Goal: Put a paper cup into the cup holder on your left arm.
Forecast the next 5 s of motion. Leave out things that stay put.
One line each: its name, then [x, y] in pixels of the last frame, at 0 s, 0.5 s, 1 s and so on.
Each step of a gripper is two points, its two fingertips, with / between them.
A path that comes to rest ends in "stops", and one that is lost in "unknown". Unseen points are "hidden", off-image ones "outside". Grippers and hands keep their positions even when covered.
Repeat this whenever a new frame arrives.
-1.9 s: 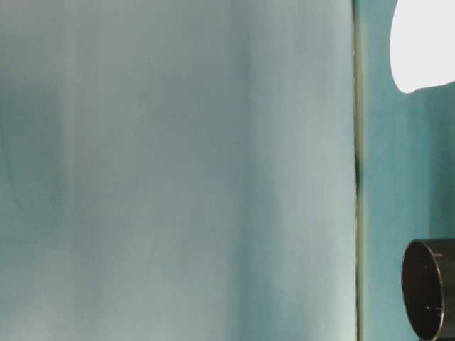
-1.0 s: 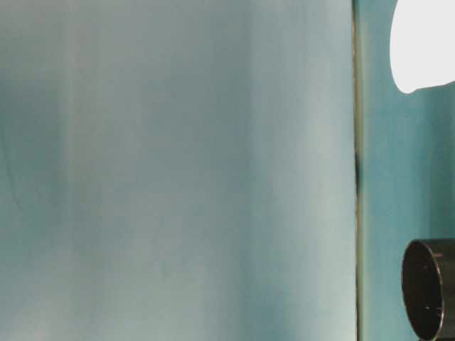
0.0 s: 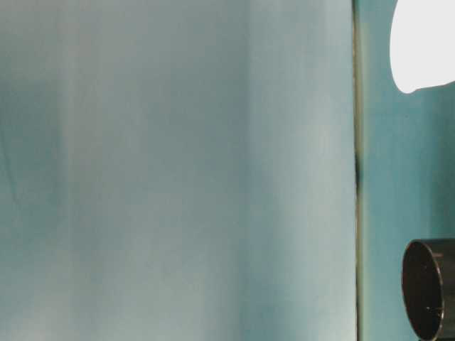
black cup holder with handle: [437, 289] [437, 289] [437, 289] [437, 289] [436, 289] [436, 289] [436, 288] [436, 286] [417, 240] [407, 171] [425, 164]
robot's left gripper: outside outside outside outside outside [406, 340]/outside outside outside [391, 308]/[403, 315] [379, 235]/[393, 239] [403, 235]/[418, 240]

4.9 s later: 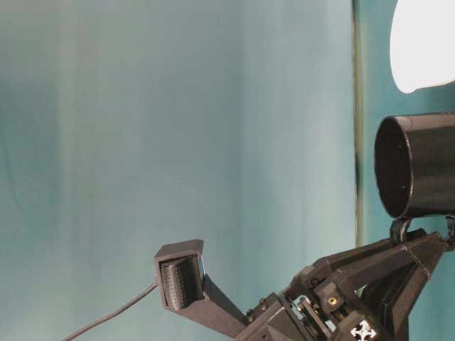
black cup holder with handle: [424, 165] [429, 160] [431, 156] [429, 153] [430, 153] [435, 155] stops
robot's left gripper: [400, 235]/[416, 240] [417, 234]/[433, 239] [422, 228]/[439, 233] [415, 226]/[432, 230] [410, 221]/[426, 224] [397, 215]/[443, 224] [398, 216]/[446, 227] [364, 256]/[403, 274] [340, 278]/[373, 300] stops
robot's right gripper: outside outside outside outside outside outside outside outside [345, 14]/[330, 23] [399, 33]/[372, 38] outside/[420, 35]

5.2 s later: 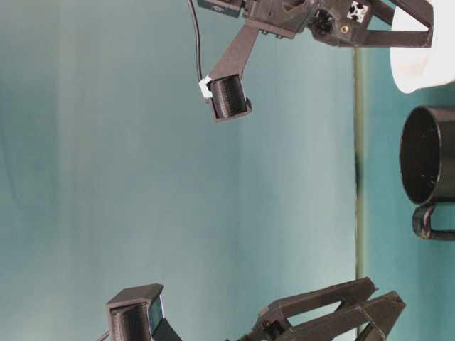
white paper cup: [428, 43] [423, 37] [418, 31] [334, 75] [322, 130] [366, 159] [392, 157] [403, 156] [403, 156] stops
robot's left gripper: [342, 280]/[373, 300] [345, 281]/[376, 303] [344, 279]/[374, 301] [345, 279]/[376, 301] [347, 280]/[379, 302] [351, 268]/[384, 289] [353, 267]/[387, 286] [356, 267]/[390, 287] [356, 265]/[390, 285] [354, 263]/[387, 281] [353, 262]/[386, 280]
robot's right gripper: outside/[420, 37] [425, 51]/[423, 51] [415, 19]/[414, 19] [296, 51]/[295, 51] [297, 128]/[297, 128] [348, 152]/[348, 152] [377, 145]/[376, 144] [383, 144]/[383, 144] [385, 149]/[380, 143] [397, 155]/[377, 132] [388, 150]/[370, 128]

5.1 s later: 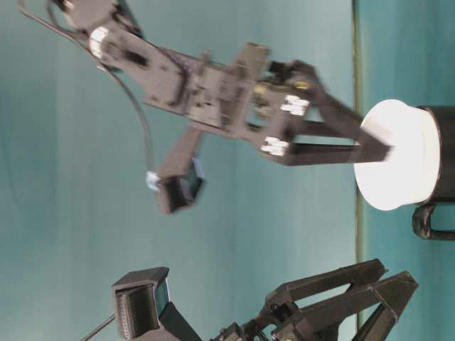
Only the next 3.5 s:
robot's right gripper: [373, 149]/[358, 128] [345, 116]/[335, 101] [335, 90]/[327, 81] [339, 66]/[327, 70] stops

